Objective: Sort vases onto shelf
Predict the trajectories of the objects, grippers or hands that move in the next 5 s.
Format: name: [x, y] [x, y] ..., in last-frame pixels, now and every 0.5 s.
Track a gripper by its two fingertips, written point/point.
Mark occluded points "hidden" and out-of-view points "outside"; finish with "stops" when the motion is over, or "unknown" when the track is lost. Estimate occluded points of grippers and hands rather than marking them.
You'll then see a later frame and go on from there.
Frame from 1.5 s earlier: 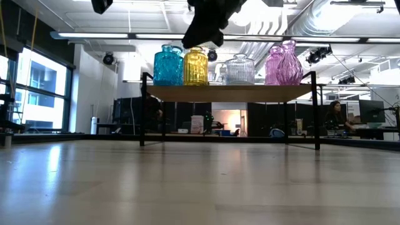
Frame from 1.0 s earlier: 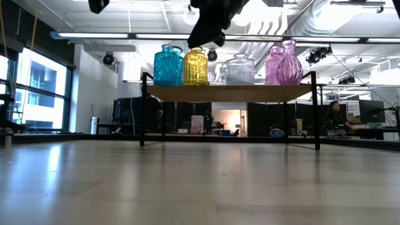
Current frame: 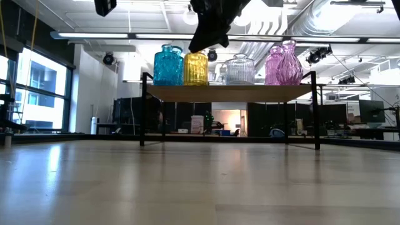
yellow ribbed glass vase: [196, 67] [197, 69] [198, 71] [199, 73] [199, 74] [199, 74] [199, 74] [199, 74] [201, 75] [202, 76] [204, 77]
robot's right gripper: [191, 50]/[192, 52] [192, 53]/[194, 55] [194, 55]/[196, 57] [197, 59]/[198, 60] [197, 60]/[199, 61] [190, 52]/[193, 54] [191, 53]/[193, 55] [194, 57]/[197, 59] [198, 60]/[200, 61] [201, 62]/[203, 63] [204, 64]/[206, 65]

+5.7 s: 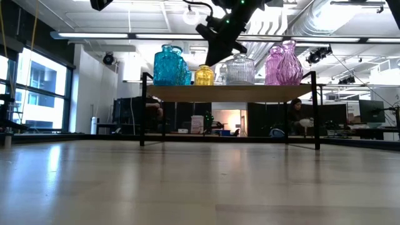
robot's right gripper: [206, 65]/[209, 66] [207, 65]/[210, 66] [203, 37]/[206, 39] outside outside outside outside outside outside outside outside

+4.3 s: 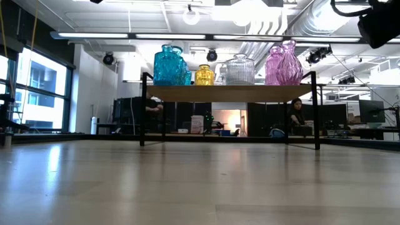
yellow diamond-patterned glass vase: hidden hidden [351, 122] [338, 123] [326, 117] [279, 90] [214, 54] [212, 56] [209, 57] [208, 59] [206, 63]
robot's left gripper: outside outside outside outside outside outside outside outside [199, 8]/[201, 2] [209, 26]/[211, 21] [208, 42]/[210, 39]
robot's right gripper: outside outside [341, 75]/[351, 96] [334, 92]/[340, 105] [332, 94]/[332, 95] [282, 58]/[283, 60] [219, 27]/[219, 29] [216, 32]/[216, 33] [213, 36]/[214, 37] [213, 39]/[213, 40] [210, 45]/[210, 46]

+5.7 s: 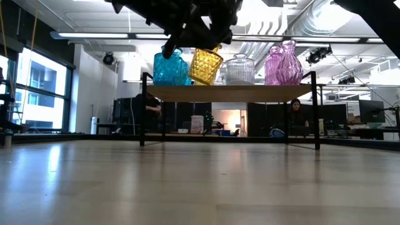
robot's left gripper: [214, 47]/[216, 43] [221, 29]/[223, 24] [229, 27]/[231, 23] [226, 37]/[228, 34] [223, 37]/[225, 34] [218, 34]/[220, 31] [218, 34]/[220, 31] [218, 33]/[220, 30] [217, 34]/[219, 31] [218, 34]/[220, 30] [217, 16]/[218, 11]
robot's right gripper: [211, 45]/[211, 46] [213, 45]/[213, 47] [216, 48]/[216, 49] [216, 47]/[216, 49] [215, 46]/[215, 49] [214, 46]/[214, 49] [211, 47]/[211, 50] [209, 48]/[210, 51] [202, 46]/[203, 50] [204, 48]/[205, 51] [204, 31]/[205, 34]

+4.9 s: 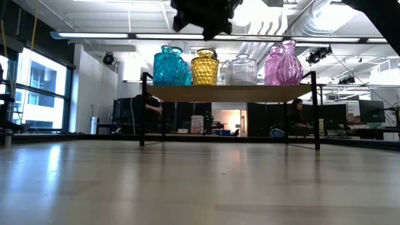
robot's left gripper: [217, 30]/[219, 27] outside outside outside outside outside outside outside outside outside outside
robot's right gripper: [204, 37]/[205, 40] [203, 12]/[204, 16] [211, 19]/[211, 19] [214, 12]/[214, 12] [202, 33]/[202, 33] [203, 47]/[203, 47] [203, 50]/[203, 50] [203, 51]/[203, 51] [203, 53]/[203, 53] [200, 49]/[200, 49] [213, 48]/[213, 48]

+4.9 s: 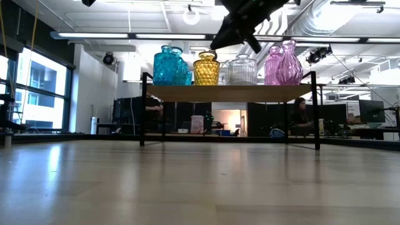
clear ribbed glass vase: [242, 71] [242, 71] [242, 71] [242, 71] [242, 71] [242, 71] [242, 71] [242, 71] [242, 71] [246, 70] [251, 69]
robot's right gripper: [210, 49]/[210, 49] [214, 50]/[214, 50] [213, 51]/[213, 51] [210, 54]/[210, 54] [209, 53]/[209, 53] [208, 52]/[208, 52] [208, 52]/[208, 52] [207, 50]/[207, 50] [202, 41]/[202, 41] [201, 41]/[201, 41] [194, 52]/[194, 52]

